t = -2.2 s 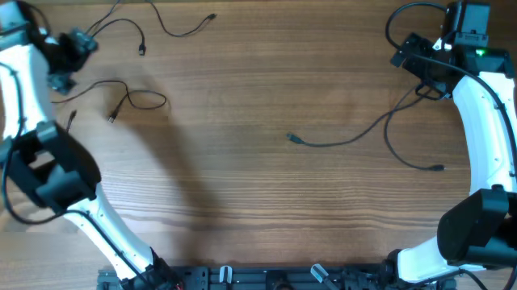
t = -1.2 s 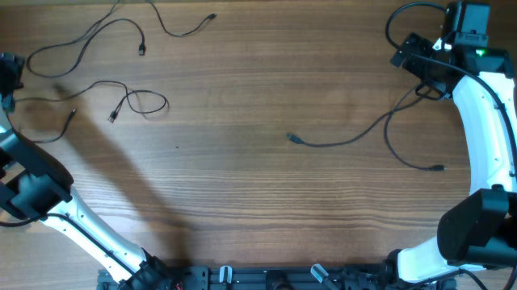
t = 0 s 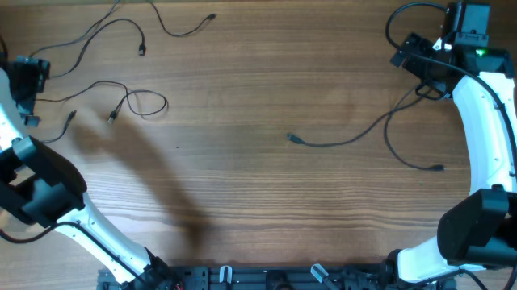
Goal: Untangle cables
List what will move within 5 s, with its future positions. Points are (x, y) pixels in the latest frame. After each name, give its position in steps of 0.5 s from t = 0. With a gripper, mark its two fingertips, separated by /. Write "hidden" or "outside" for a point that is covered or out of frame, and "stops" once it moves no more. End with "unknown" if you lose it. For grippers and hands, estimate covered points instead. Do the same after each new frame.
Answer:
robot's left gripper: (38, 118)/(47, 80) (27, 113)/(33, 82) (28, 88)/(28, 88) (36, 105)/(50, 71) (127, 74)/(138, 38) (196, 96)/(233, 81) (226, 97)/(265, 89) (236, 110)/(274, 104) (241, 101)/(279, 93) (274, 106)/(313, 104) (262, 110)/(301, 110)
robot's right gripper: (399, 55)/(435, 78) (399, 55)/(435, 78) (399, 55)/(435, 78) (399, 55)/(435, 78) (399, 55)/(435, 78) (399, 55)/(435, 78) (400, 54)/(435, 77) (376, 58)/(398, 91) (418, 79)/(449, 108) (436, 75)/(461, 109) (420, 55)/(446, 84)

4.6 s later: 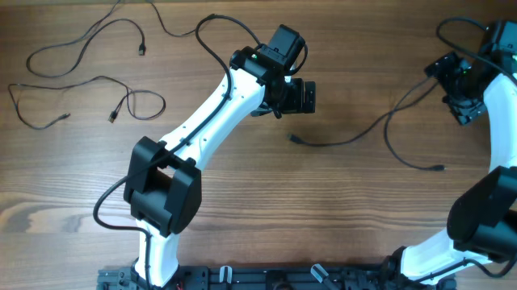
thick black USB cable: (381, 126) (381, 126) (381, 126) (376, 112) (333, 107) (276, 111) (275, 113) (254, 133) (202, 141) (130, 160) (76, 177)
robot's left gripper: (273, 108)/(311, 106) (256, 107)/(296, 107) (254, 108)/(293, 108) (255, 108)/(294, 108) (229, 76)/(245, 37) (259, 84)/(270, 43) (259, 63)/(260, 58) (201, 109)/(201, 109) (137, 122)/(137, 122) (51, 160)/(51, 160) outside
robot's right gripper: (429, 75)/(452, 108) (425, 52)/(452, 80) (436, 70)/(445, 77) (417, 61)/(418, 62) (320, 77)/(320, 77) (273, 78)/(274, 78) (268, 82)/(268, 81) (288, 85)/(327, 88) stops

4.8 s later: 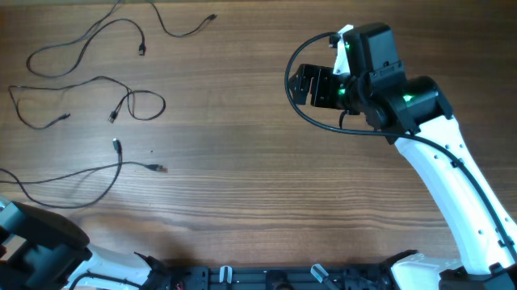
robot's left gripper: outside outside (22, 123)/(16, 78) (181, 128)/(220, 112) (142, 153)/(194, 141) stops
robot's right gripper: (291, 83)/(331, 88) (291, 83)/(331, 88) (291, 83)/(331, 88) (302, 93)/(342, 105) (400, 173)/(448, 179) (401, 202)/(449, 210) (401, 203)/(449, 210) (404, 207)/(453, 216) (407, 187)/(459, 193) (368, 158)/(419, 142) (356, 155)/(401, 141)

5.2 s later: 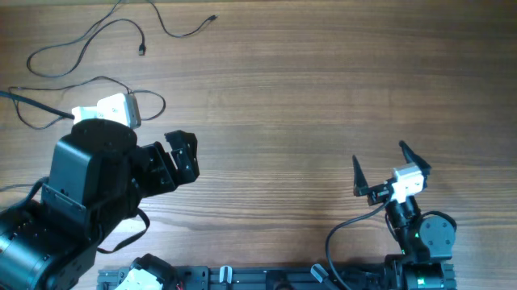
robot's left gripper: (141, 152)/(193, 139) (141, 152)/(193, 139) (141, 152)/(193, 139) (141, 152)/(193, 139) (143, 147)/(195, 133) (110, 174)/(161, 161) (149, 175)/(193, 186) (162, 154)/(203, 166) (157, 152)/(196, 158) (150, 152)/(191, 156) (144, 153)/(187, 156)
robot's right gripper: (355, 157)/(399, 143) (365, 152)/(409, 144) stops

